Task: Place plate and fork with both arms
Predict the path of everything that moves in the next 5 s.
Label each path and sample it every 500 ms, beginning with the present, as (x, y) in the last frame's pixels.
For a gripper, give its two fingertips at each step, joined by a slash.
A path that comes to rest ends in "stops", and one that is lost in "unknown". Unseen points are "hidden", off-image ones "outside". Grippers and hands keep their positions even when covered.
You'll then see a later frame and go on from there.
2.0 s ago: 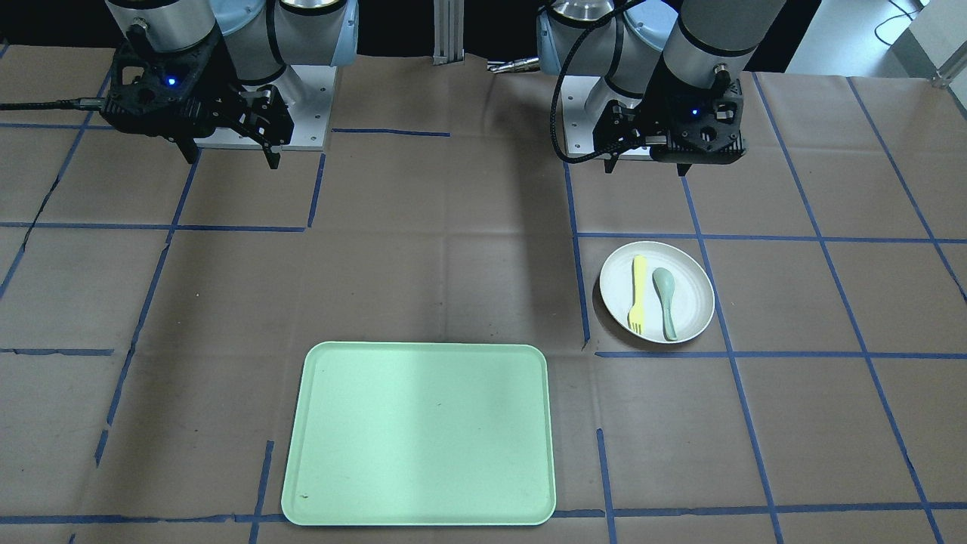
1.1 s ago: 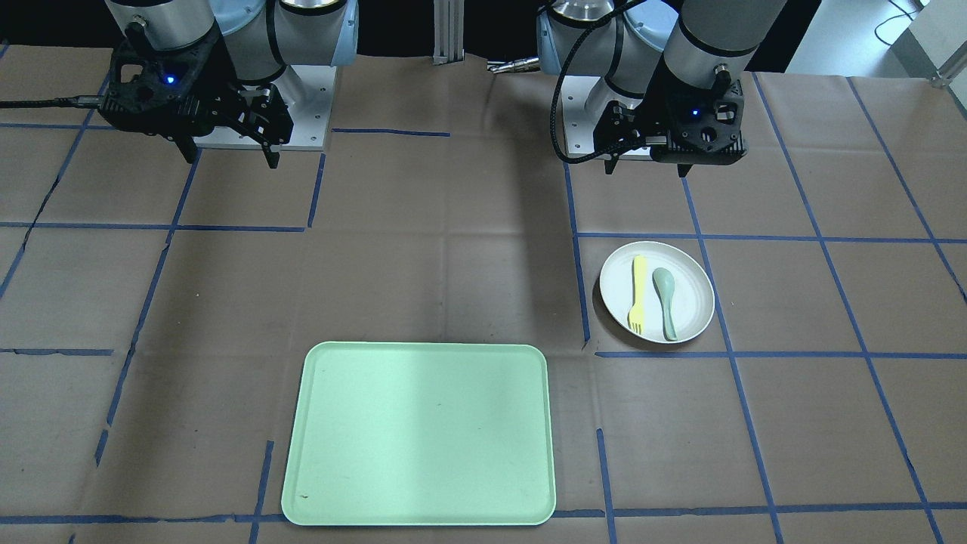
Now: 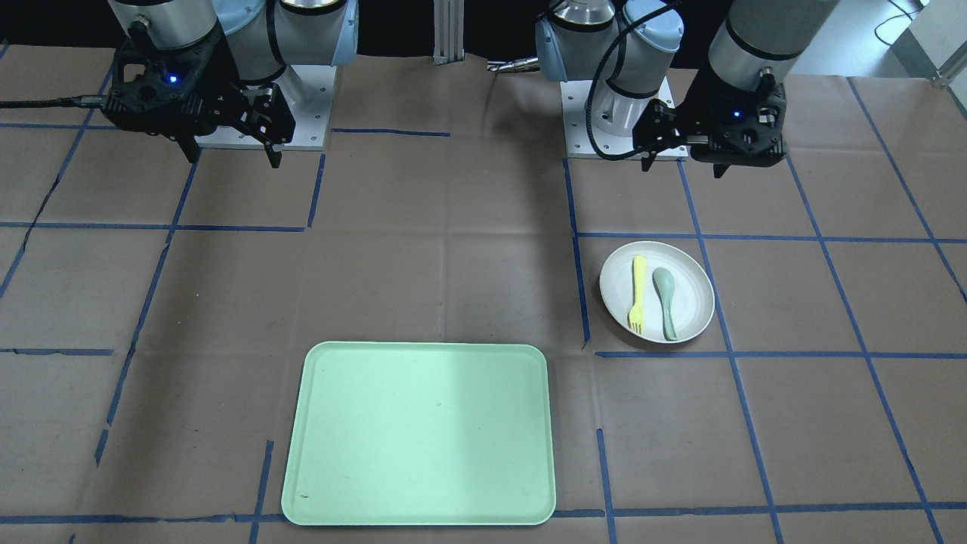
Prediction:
white round plate: (656, 292) (656, 292) (656, 292) (656, 292) (656, 292) (656, 292) (656, 292) (654, 292) (651, 292) (640, 296) (611, 311)
yellow plastic fork: (638, 293) (638, 293) (638, 293) (638, 293) (638, 293) (638, 293) (638, 293) (636, 293) (632, 294) (620, 299) (589, 314)
grey-green spoon: (665, 301) (665, 301) (665, 301) (665, 301) (665, 301) (665, 301) (665, 301) (663, 301) (660, 301) (650, 305) (621, 321)
robot's left gripper: (710, 174)/(645, 168) (746, 201)/(691, 198) (752, 238)/(702, 239) (752, 278)/(708, 280) (745, 290)/(703, 289) (729, 291)/(691, 286) (722, 291)/(692, 286) (711, 290)/(697, 288) (701, 289)/(697, 289) (698, 291)/(697, 290) (684, 298)/(683, 298)
robot's right gripper: (277, 167)/(203, 163) (275, 175)/(200, 171) (276, 187)/(201, 182) stops

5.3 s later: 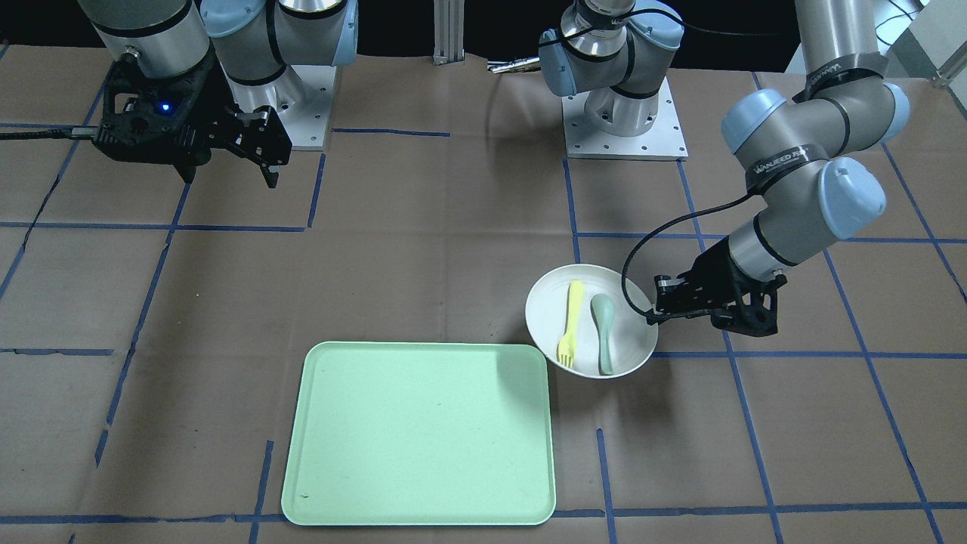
white round plate: (592, 320) (535, 361) (478, 402) (446, 426) (436, 437) stops
yellow plastic fork: (570, 323) (514, 362) (459, 401) (428, 425) (418, 437) stops
grey-green spoon: (603, 331) (548, 373) (493, 415) (462, 439) (451, 449) stops
robot's left gripper: (651, 319)/(650, 319) (583, 375)/(581, 374) (528, 414)/(527, 413) (516, 431)/(515, 431) (505, 439)/(503, 438) (508, 438)/(494, 436) (544, 404)/(493, 397) (622, 266)/(554, 258) (656, 149)/(587, 142) (686, 140)/(620, 135) (687, 161)/(622, 155)
robot's right gripper: (274, 186)/(198, 182) (274, 186)/(198, 182) (274, 186)/(198, 182) (274, 186)/(199, 182) (274, 186)/(198, 183) (274, 187)/(198, 183) (277, 189)/(201, 186) (278, 199)/(202, 195) (280, 231)/(204, 227) (320, 290)/(243, 284) (406, 359)/(334, 349)

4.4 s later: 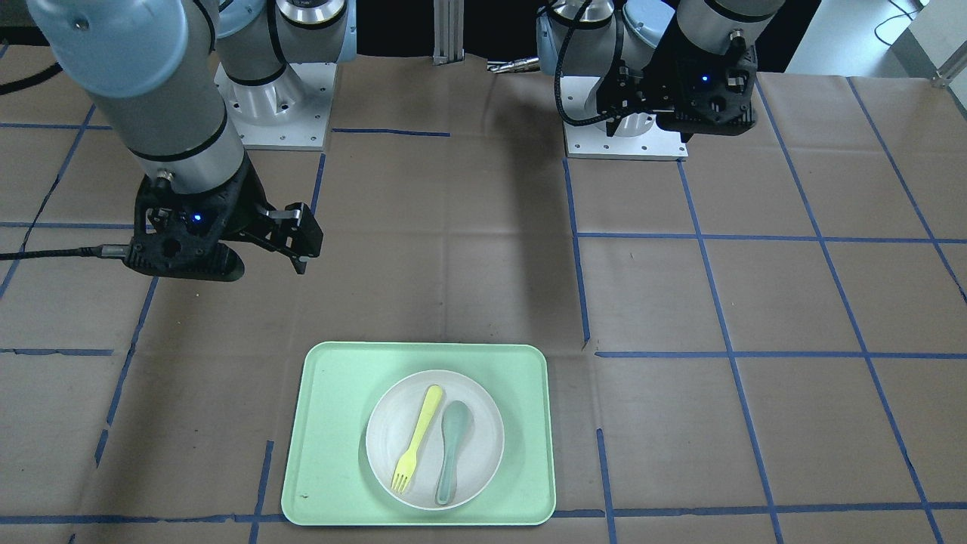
robot's left gripper: (679, 138)/(612, 132) (687, 157)/(622, 151) (679, 164)/(613, 157) (673, 163)/(607, 155) (672, 161)/(606, 153) (672, 160)/(606, 152) (672, 160)/(606, 152) (672, 160)/(607, 152) (672, 160)/(606, 152) (677, 163)/(610, 155) (683, 168)/(615, 161)
robot's right gripper: (303, 270)/(226, 264) (383, 346)/(310, 336) (444, 387)/(377, 376) (446, 412)/(385, 402) (439, 421)/(387, 411) (433, 430)/(399, 424) (433, 437)/(402, 431) (431, 437)/(404, 432) (428, 437)/(409, 433) (426, 437)/(415, 435) (427, 440)/(417, 438)

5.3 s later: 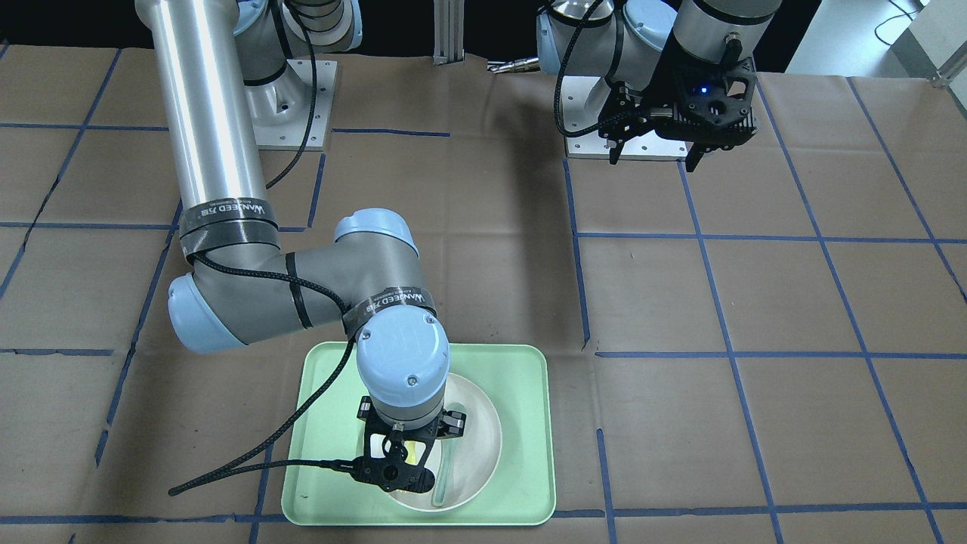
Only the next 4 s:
yellow plastic fork: (414, 440) (371, 440) (328, 440) (319, 440) stops
robot's right gripper: (422, 432)/(411, 430) (380, 420)/(369, 419) (339, 424)/(328, 423) (335, 435)/(324, 434) (343, 435)/(292, 432) (310, 376)/(241, 375) (264, 270)/(188, 267) (269, 184)/(194, 179) (276, 182)/(203, 177)

